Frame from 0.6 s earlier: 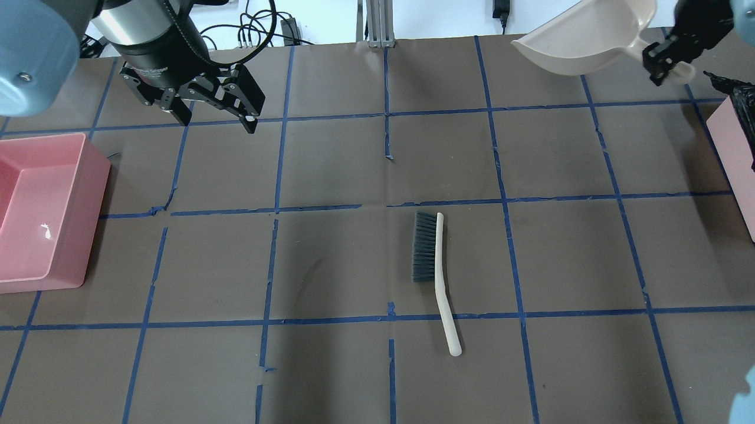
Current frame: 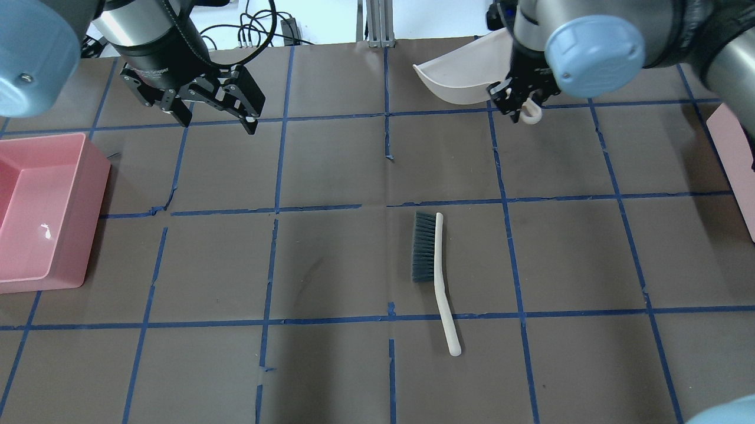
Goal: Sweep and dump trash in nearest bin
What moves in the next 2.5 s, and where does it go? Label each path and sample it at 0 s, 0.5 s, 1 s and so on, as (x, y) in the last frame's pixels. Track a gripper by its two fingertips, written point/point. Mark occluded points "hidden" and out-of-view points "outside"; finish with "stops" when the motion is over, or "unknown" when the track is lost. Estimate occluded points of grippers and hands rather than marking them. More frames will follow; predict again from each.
white dustpan: (474, 71) (437, 92) (400, 113) (379, 125) stops
robot's right gripper: (512, 122)/(529, 116) (421, 160)/(437, 157) (391, 173)/(406, 171) (383, 169)/(407, 167) (421, 125)/(469, 123) (490, 131)/(554, 128)

